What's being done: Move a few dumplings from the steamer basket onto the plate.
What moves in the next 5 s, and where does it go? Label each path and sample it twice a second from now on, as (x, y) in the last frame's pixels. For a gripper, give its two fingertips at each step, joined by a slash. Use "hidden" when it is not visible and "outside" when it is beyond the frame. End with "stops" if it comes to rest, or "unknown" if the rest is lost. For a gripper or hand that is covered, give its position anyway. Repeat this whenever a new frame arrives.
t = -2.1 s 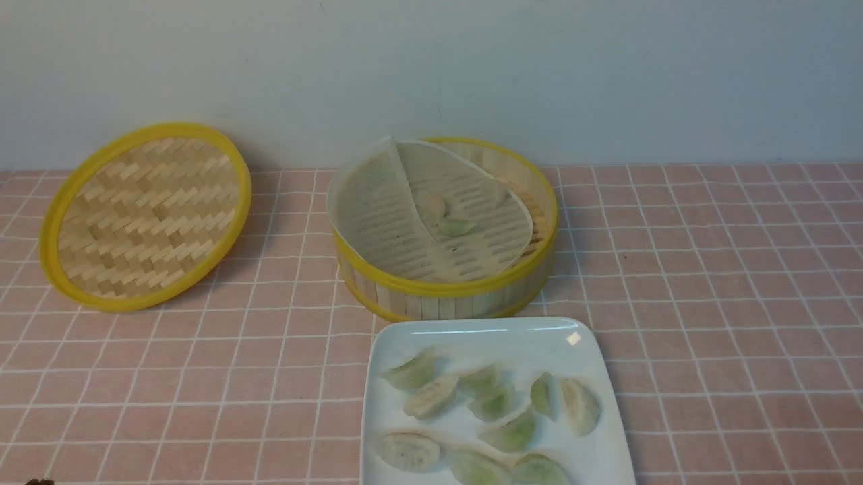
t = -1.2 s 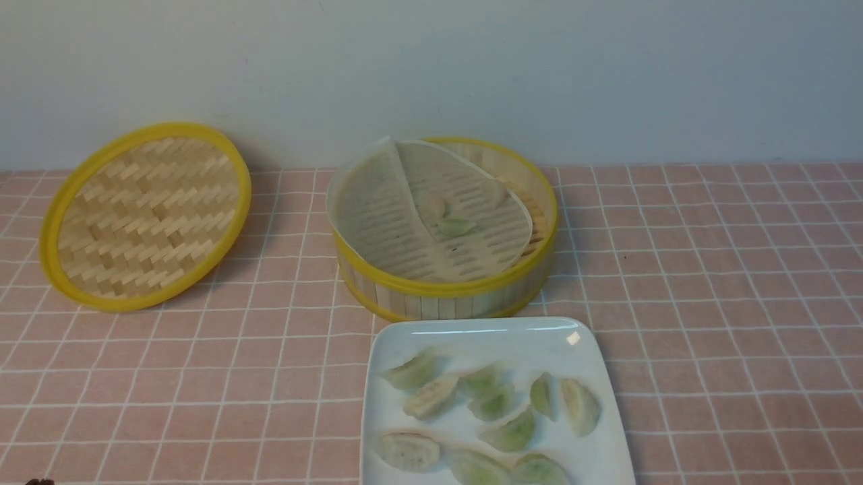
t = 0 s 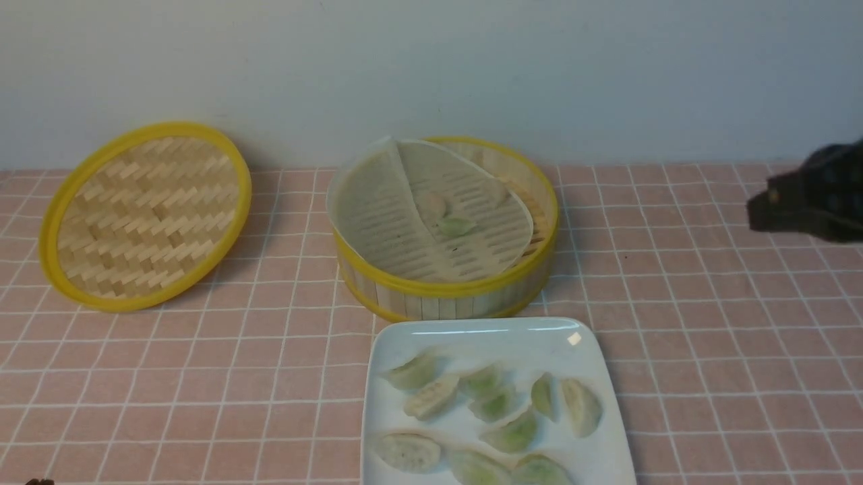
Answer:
pale white dumpling: (495, 193) (495, 193) (495, 193) (495, 193) (495, 193) (495, 193) (500, 198) (545, 218) (600, 323) (614, 415) (598, 451)
robot's right gripper: (762, 222)/(762, 222) (676, 145)/(677, 145) (664, 136)/(664, 136) (564, 124)/(566, 124) (492, 173)/(516, 165) (483, 190)/(506, 180) (495, 193)/(508, 184) (529, 126)/(545, 118) (619, 255)/(637, 248) (600, 414)/(617, 408) (587, 430)/(626, 418)

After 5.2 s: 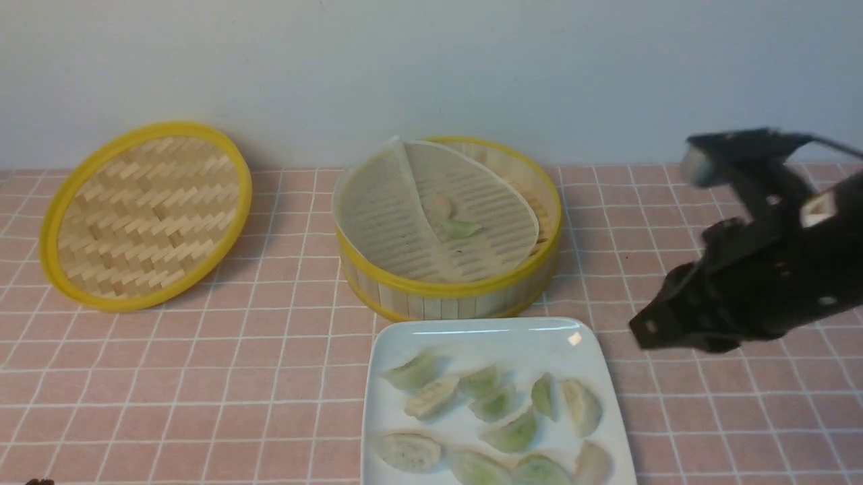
robot's left gripper: outside outside outside outside outside outside outside outside (12, 413)/(12, 413) (60, 312)/(60, 312) (318, 236)/(318, 236)
robot's right gripper: (638, 343)/(645, 340) outside outside outside outside outside outside stops

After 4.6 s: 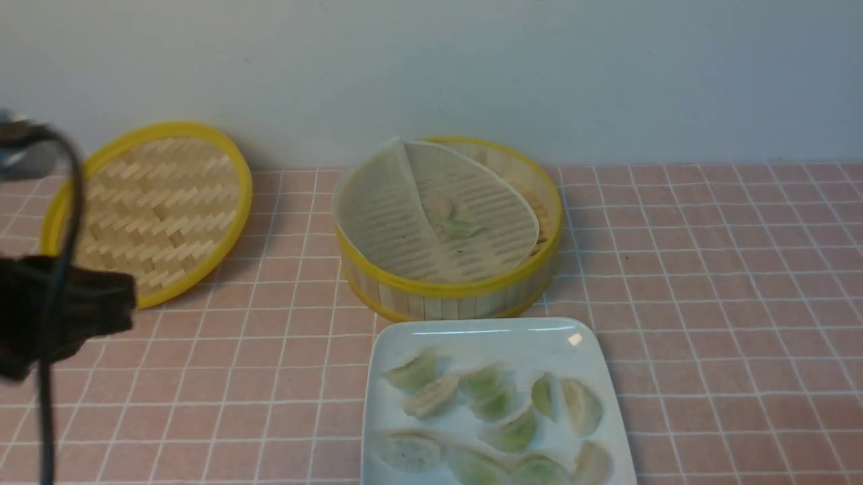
green dumpling: (461, 229) (461, 229) (461, 229) hidden hidden hidden hidden (476, 350) stops
pale pink dumpling: (440, 207) (440, 207) hidden hidden hidden hidden hidden hidden (438, 183) (440, 189) hidden
robot's left gripper: (127, 295)/(127, 295) (358, 229)/(358, 229) (437, 222)/(437, 222) (454, 204)/(473, 225) (466, 226)/(476, 236) (451, 189)/(465, 199) (439, 347)/(453, 357) (465, 316)/(506, 343) (415, 159)/(441, 167) (431, 177)/(454, 189) (436, 197)/(452, 205)

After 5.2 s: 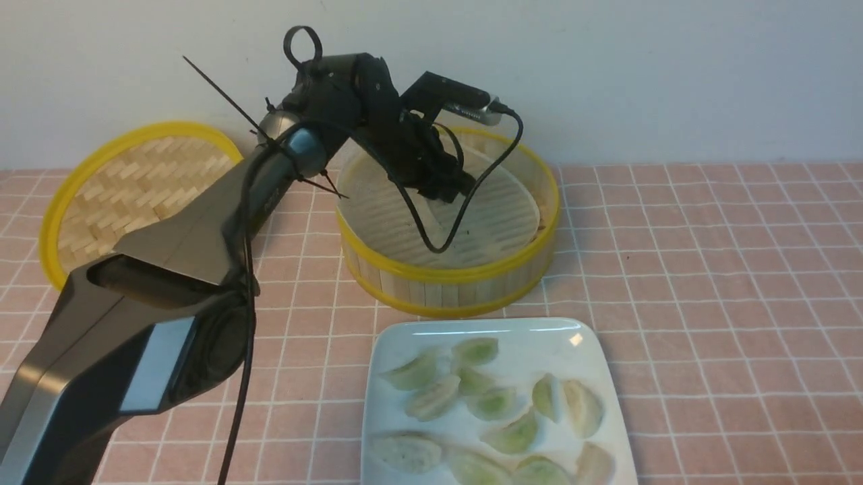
robot's left gripper: (439, 188)/(452, 194) (454, 90)/(470, 93) (473, 287)/(488, 299) (515, 340)/(541, 368) (491, 223)/(494, 225) (346, 80)/(346, 80) (140, 272)/(140, 272) (71, 320)/(71, 320) (59, 454)/(59, 454) outside outside

